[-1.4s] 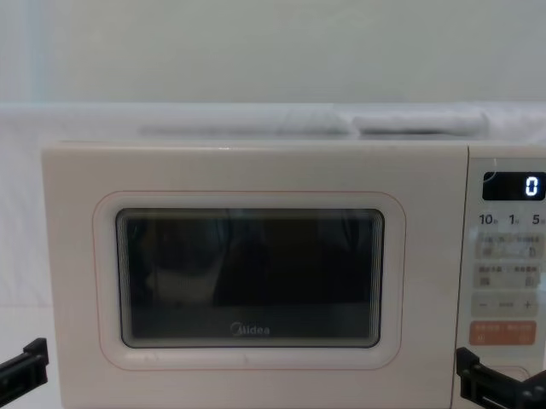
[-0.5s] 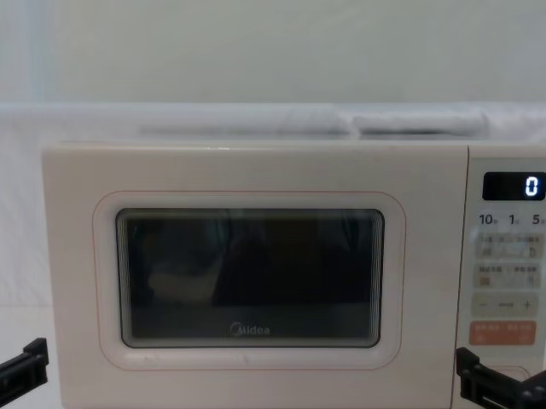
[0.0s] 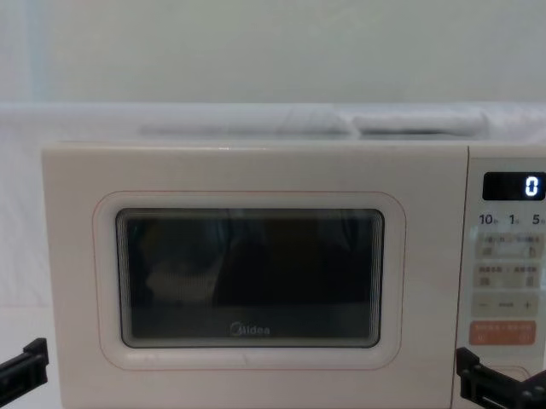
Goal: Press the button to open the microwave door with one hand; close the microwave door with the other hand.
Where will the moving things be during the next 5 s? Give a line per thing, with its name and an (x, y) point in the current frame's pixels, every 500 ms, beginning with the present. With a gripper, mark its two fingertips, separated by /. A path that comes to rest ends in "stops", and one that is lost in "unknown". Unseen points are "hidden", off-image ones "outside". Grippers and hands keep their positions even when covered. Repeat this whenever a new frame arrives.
right gripper: (462, 355)/(544, 353) (479, 352)/(536, 349) (495, 350)/(526, 346) (506, 349)/(521, 345) (508, 360)/(518, 357) (501, 380)/(511, 377) (493, 383)/(503, 381) (492, 384)/(502, 383) (492, 383)/(503, 381) (500, 382)/(510, 381) (498, 379)/(509, 378)

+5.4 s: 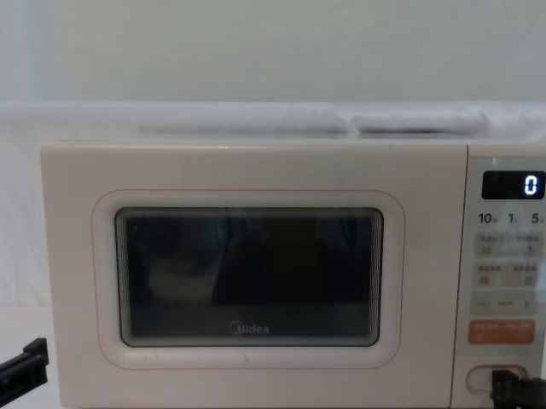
cream microwave door: (254, 277) (261, 281) (244, 287) (142, 292) (37, 289) stops
right gripper: (496, 377)/(506, 376) (494, 374)/(504, 373) (495, 372)/(506, 371) (506, 374)/(516, 374) (522, 382)/(532, 381) outside outside outside outside outside outside

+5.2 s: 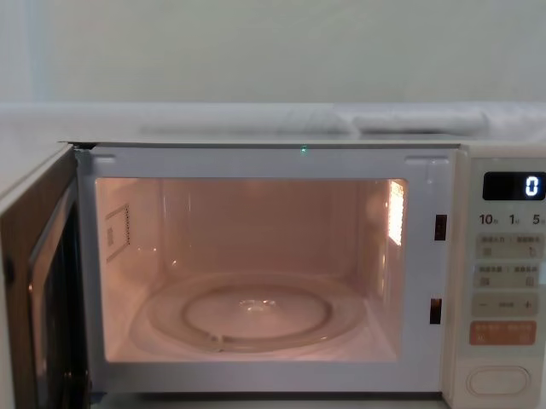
cream microwave door: (38, 288) (38, 288) (38, 288) (38, 288) (38, 288) (38, 288) (38, 288) (38, 288) (38, 288) (39, 288) (84, 291)

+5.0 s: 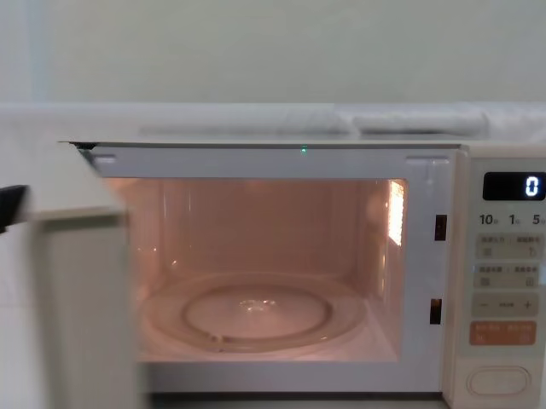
cream microwave door: (84, 291) (148, 291) (212, 290) (263, 289) (264, 286) (263, 282) (260, 279) (258, 279) (257, 280) (254, 279) (253, 276)
left gripper: (23, 199)/(15, 194) (91, 201)/(82, 196) (159, 202)/(149, 197) (216, 201)/(206, 197) (230, 191)/(220, 188) (243, 185)/(232, 182) (251, 181)/(240, 177) (250, 178)/(238, 176) (250, 181)/(239, 178) (248, 184)/(236, 182) (238, 182)/(226, 180)

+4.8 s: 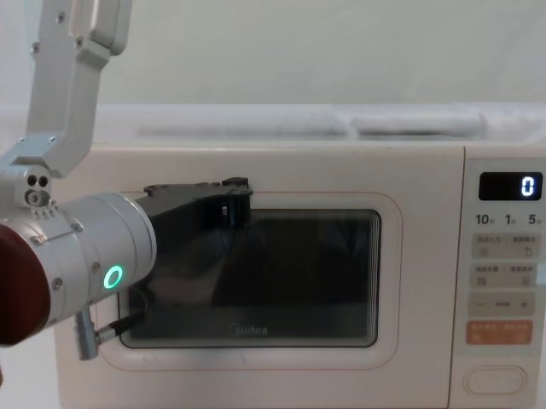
left gripper: (246, 185)/(234, 183) (225, 176)/(213, 175) (175, 217)/(141, 214) (125, 257)/(68, 254) (95, 336)/(12, 336) (89, 374)/(1, 374) (89, 390)/(1, 390) stops

